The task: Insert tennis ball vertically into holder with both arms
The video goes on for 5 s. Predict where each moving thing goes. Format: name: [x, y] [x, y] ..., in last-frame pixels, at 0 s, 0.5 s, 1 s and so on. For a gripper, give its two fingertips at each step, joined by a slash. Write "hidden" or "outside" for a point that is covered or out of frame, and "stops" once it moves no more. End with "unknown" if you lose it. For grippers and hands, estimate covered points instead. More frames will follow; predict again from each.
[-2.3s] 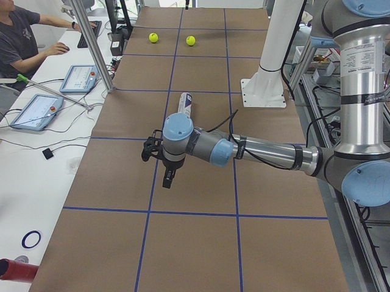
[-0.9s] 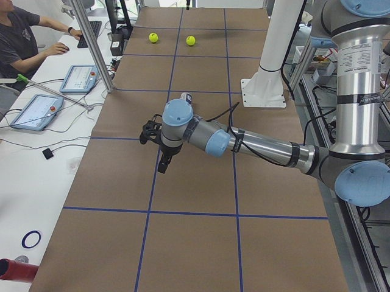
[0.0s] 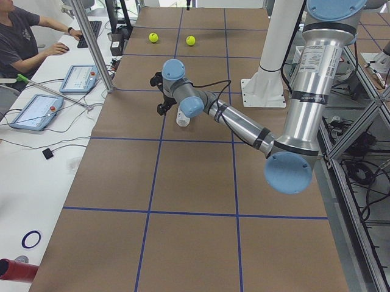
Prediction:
clear tennis ball can: [184, 109] [184, 109] [184, 109] [184, 109] [184, 109] [184, 109] [184, 109] [184, 109] [182, 102] [179, 94] [179, 85]
robot's left gripper: [168, 108]/[182, 98] [172, 92]/[186, 87] [173, 93]/[188, 91] [179, 91]/[193, 90] [180, 92]/[193, 94] [179, 95]/[192, 98] [179, 96]/[192, 98] [179, 97]/[192, 99] [180, 97]/[191, 99] [177, 84]/[188, 86] [172, 68]/[183, 68]

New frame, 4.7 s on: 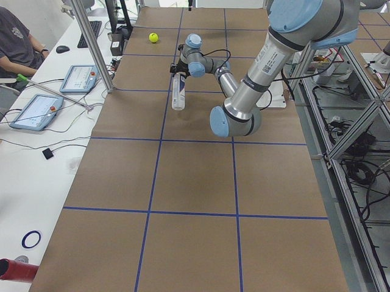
clear tennis ball can: [179, 91] [180, 81] [181, 71] [183, 66] [185, 67] [188, 70] [191, 74] stops
robot's left gripper: [174, 77]/[185, 79] [172, 62]/[183, 61] [174, 53]/[185, 50] [176, 50]/[187, 47] [178, 55]/[190, 52] [181, 58]/[192, 55] [187, 63]/[198, 60] stops
robot's right gripper: [191, 12]/[190, 8] [189, 12]/[189, 8] [188, 10]/[188, 7] [186, 10]/[185, 6] [186, 10]/[184, 6] [187, 11]/[185, 7] [187, 11]/[185, 8] [187, 12]/[186, 9] [189, 19]/[187, 16] [193, 33]/[191, 28] [193, 38]/[191, 33]

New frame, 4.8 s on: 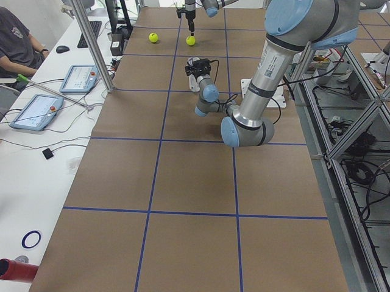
yellow tennis ball: [191, 41] [191, 41] [191, 41] [191, 41] [190, 41] [188, 40] [187, 40] [188, 41] [190, 44] [192, 47] [193, 50]
robot's right gripper: [193, 37]/[191, 32] [192, 40]/[190, 35] [192, 43]/[190, 38] [193, 44]/[191, 39] [192, 44]/[191, 40] [190, 44]/[189, 40] [189, 43]/[187, 40] [189, 44]/[189, 41] [192, 44]/[193, 41] [193, 49]/[194, 47] [192, 57]/[194, 55]

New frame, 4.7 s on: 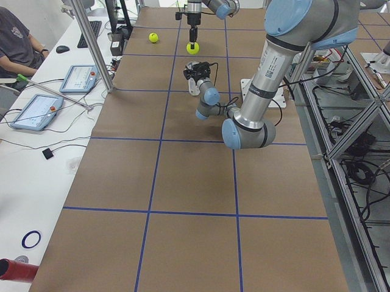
yellow tennis ball: [193, 48] [193, 52] [193, 55] [194, 59] [194, 71] [194, 84] [194, 89] stops
robot's right gripper: [192, 53]/[194, 51] [192, 59]/[194, 56] [192, 60]/[194, 57] [193, 62]/[195, 59] [193, 61]/[195, 57] [194, 61]/[196, 57] [189, 53]/[191, 49] [172, 39]/[173, 33] [159, 35]/[160, 28] [154, 35]/[156, 28] [153, 38]/[156, 31]

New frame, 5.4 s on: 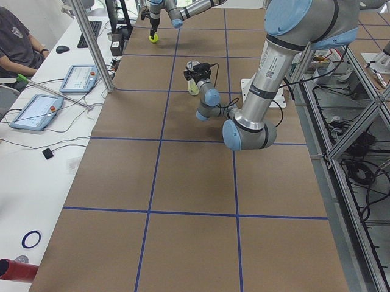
yellow tennis ball: [154, 38] [154, 38] [153, 36] [152, 32] [168, 32] [173, 34] [178, 37] [184, 40] [190, 45] [194, 55] [194, 57]
robot's right gripper: [154, 40]/[157, 33] [155, 41]/[158, 34] [153, 40]/[156, 36] [154, 34]/[157, 30] [167, 34]/[171, 31] [177, 37]/[181, 34] [180, 40]/[184, 38] [186, 43]/[190, 41] [193, 50]/[196, 48] [195, 58]/[199, 55] [194, 60]/[198, 57]

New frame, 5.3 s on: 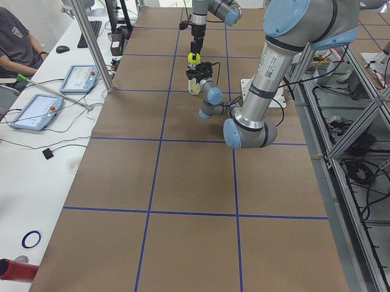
yellow tennis ball: [194, 58] [194, 66] [194, 74] [194, 81] hidden hidden [194, 81] stops
robot's left gripper: [189, 67]/[201, 63] [189, 67]/[202, 64] [189, 67]/[202, 64] [189, 67]/[202, 63] [187, 66]/[201, 62] [162, 83]/[175, 76] [139, 97]/[149, 89] [122, 116]/[131, 110] [118, 134]/[128, 126] [137, 148]/[143, 134] [163, 164]/[162, 146]
robot's right gripper: [194, 60]/[198, 58] [194, 60]/[199, 56] [193, 57]/[198, 53] [186, 44]/[190, 40] [180, 37]/[183, 32] [175, 34]/[178, 28] [169, 29]/[171, 23] [166, 31]/[168, 24] [165, 32]/[167, 26] [166, 30]/[167, 24] [170, 24]/[170, 18]

